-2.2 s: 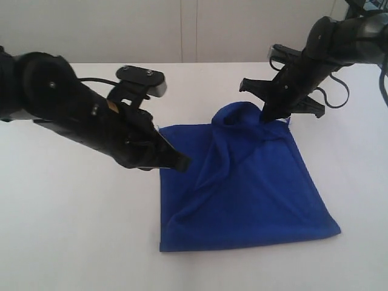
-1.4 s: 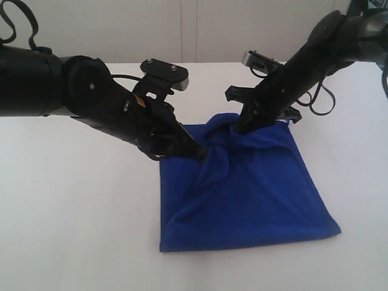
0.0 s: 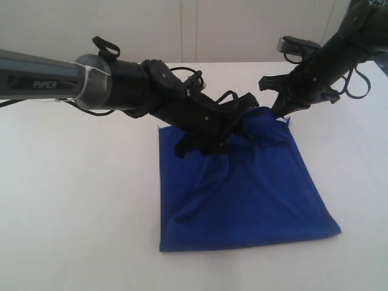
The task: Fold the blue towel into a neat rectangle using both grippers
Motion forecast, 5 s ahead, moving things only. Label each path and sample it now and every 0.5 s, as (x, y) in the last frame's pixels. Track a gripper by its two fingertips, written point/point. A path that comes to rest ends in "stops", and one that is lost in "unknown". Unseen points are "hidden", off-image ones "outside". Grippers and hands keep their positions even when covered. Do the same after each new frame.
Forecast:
blue towel: (239, 185) (239, 185) (239, 185) (239, 185) (239, 184) (240, 180) (241, 170) (250, 166) (262, 173) (262, 189) (265, 198)
robot's left gripper: (230, 152)/(253, 133) (230, 155)/(250, 135) (229, 154)/(247, 133) (239, 153)/(242, 148) (236, 149)/(238, 148) (197, 127)/(199, 127) (175, 108)/(177, 109) (184, 125)/(187, 127) (211, 149)/(214, 152) (209, 194)/(212, 197) (214, 191)/(217, 194)
robot's right gripper: (274, 115)/(274, 115) (274, 113)/(275, 113) (274, 113)/(275, 113) (274, 113)/(275, 113) (274, 113)/(275, 113) (281, 97)/(281, 97) (305, 71)/(306, 71) (344, 68)/(344, 68) outside outside outside

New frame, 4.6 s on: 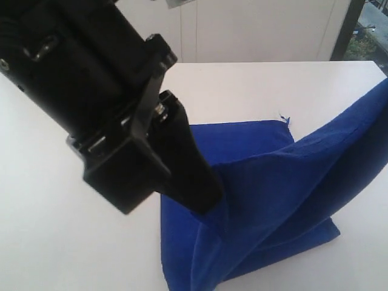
blue towel: (262, 192) (265, 199) (272, 202) (269, 197) (258, 188) (249, 182) (246, 184) (243, 183) (242, 188) stops
robot's left gripper: (208, 198)/(211, 201) (214, 191)/(217, 194) (204, 196)/(207, 199) (191, 152)/(194, 154) (162, 115)/(164, 116) (173, 109)/(176, 110) (172, 106)/(174, 108) (170, 113)/(172, 114) (164, 109)/(178, 118) (150, 118)/(164, 126) (157, 119)/(159, 120)
robot's right gripper: outside outside outside (360, 76)/(361, 75) (329, 85)/(329, 84) (314, 78)/(315, 77) (302, 94)/(302, 94) (288, 105)/(288, 105) (280, 104)/(294, 101) (275, 99)/(298, 96) (290, 118)/(290, 118)

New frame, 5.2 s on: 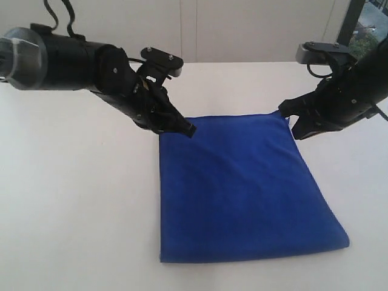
blue towel: (242, 189) (242, 189) (234, 184) (217, 174) (213, 172) stops
robot's left gripper: (173, 125)/(175, 125) (179, 136)/(180, 137) (169, 135)/(171, 136) (155, 125)/(157, 126) (151, 111)/(153, 112) (127, 128)/(129, 128) (141, 198)/(143, 198) (142, 216)/(144, 217) stops
robot's right gripper: (295, 135)/(295, 135) (297, 147)/(297, 147) (297, 147)/(297, 147) (297, 147)/(297, 147) (297, 147)/(297, 147) (289, 150)/(289, 150) (279, 209)/(279, 209) (277, 204)/(277, 204) (276, 205)/(276, 205) (286, 211)/(286, 211) (293, 216)/(293, 216)

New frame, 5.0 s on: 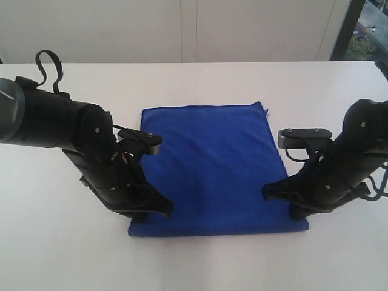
blue towel: (213, 172) (213, 172) (212, 172) (212, 172) (212, 172) (212, 172) (211, 172) (205, 177) (202, 181) (205, 162) (203, 146)
robot's left gripper: (142, 218)/(144, 218) (140, 217)/(142, 217) (141, 209)/(143, 210) (129, 198)/(131, 199) (133, 200)/(135, 205) (135, 210)/(137, 232) (134, 222)/(136, 241) (122, 235)/(122, 239) (123, 239)/(123, 243) (142, 176)/(143, 179) (139, 119)/(141, 121)
robot's right gripper: (293, 216)/(293, 216) (292, 214)/(292, 214) (290, 191)/(290, 191) (295, 195)/(295, 195) (295, 212)/(299, 201) (289, 233)/(293, 208) (290, 242)/(293, 226) (292, 227)/(292, 226) (290, 228)/(290, 227) (279, 162)/(280, 161) (262, 109)/(263, 109)

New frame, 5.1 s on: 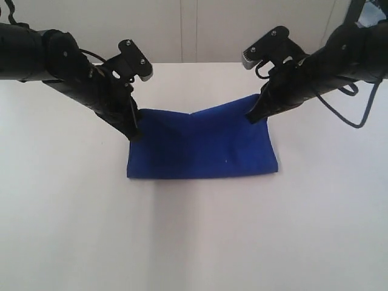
robot's left gripper: (138, 115)/(139, 117) (137, 110)/(139, 112) (135, 100)/(141, 106) (130, 100)/(146, 114) (133, 113)/(135, 114) (141, 145)/(142, 145) (140, 155)/(141, 155) (138, 152)/(139, 152) (137, 154)/(138, 155) (136, 155)/(138, 155) (125, 124)/(127, 124)
robot's right gripper: (261, 104)/(261, 103) (254, 102)/(255, 102) (247, 102)/(263, 91) (246, 103)/(264, 92) (254, 106)/(254, 106) (252, 142)/(252, 142) (253, 158)/(253, 158) (253, 163)/(254, 163) (255, 162)/(255, 162) (256, 154)/(256, 154) (265, 109)/(265, 109)

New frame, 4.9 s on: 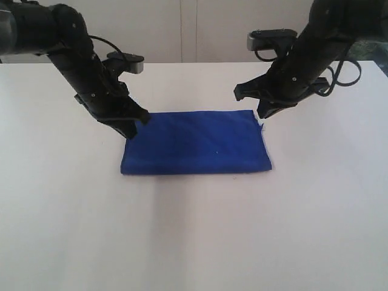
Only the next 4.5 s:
robot's left gripper: (131, 133)/(133, 134) (59, 116)/(61, 115) (20, 120)/(23, 119) outside outside stops
robot's right gripper: (261, 115)/(261, 115) (319, 121)/(319, 121) (371, 105)/(371, 105) outside outside outside outside outside outside outside

